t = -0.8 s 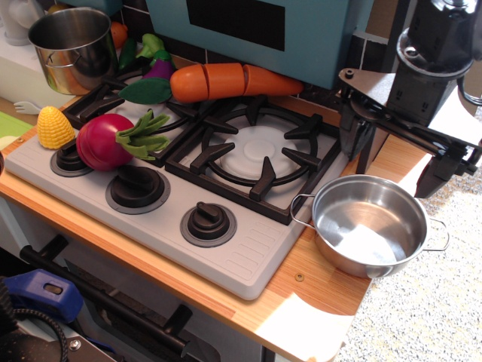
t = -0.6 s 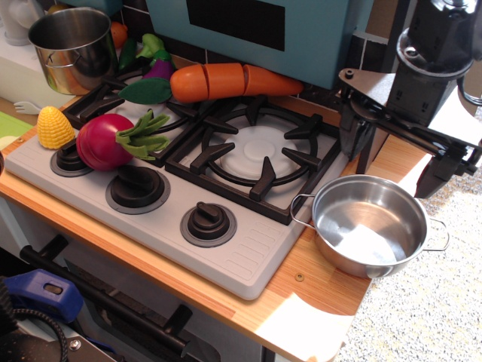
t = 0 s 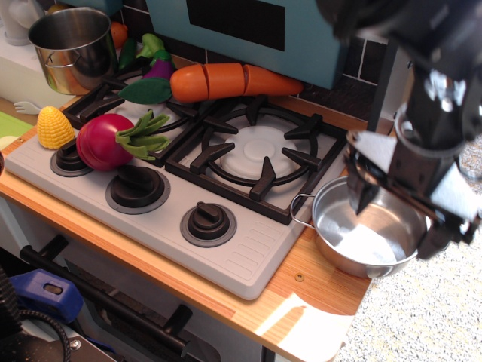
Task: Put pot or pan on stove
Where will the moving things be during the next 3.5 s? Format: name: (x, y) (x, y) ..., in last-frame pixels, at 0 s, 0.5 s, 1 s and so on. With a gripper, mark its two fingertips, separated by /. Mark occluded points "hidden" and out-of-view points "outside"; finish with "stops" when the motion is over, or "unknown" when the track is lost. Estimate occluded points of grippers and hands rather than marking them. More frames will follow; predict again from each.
shallow steel pot: (370, 225) (370, 225) (372, 225) (372, 220) (367, 192) (307, 145) (268, 123) (266, 113)
black robot gripper: (356, 213)/(421, 258) (366, 246)/(421, 287) (388, 253)/(422, 280) (405, 253)/(422, 268) (404, 226)/(419, 239) (340, 174)/(351, 187) (291, 150)/(302, 163) (284, 138)/(295, 151)

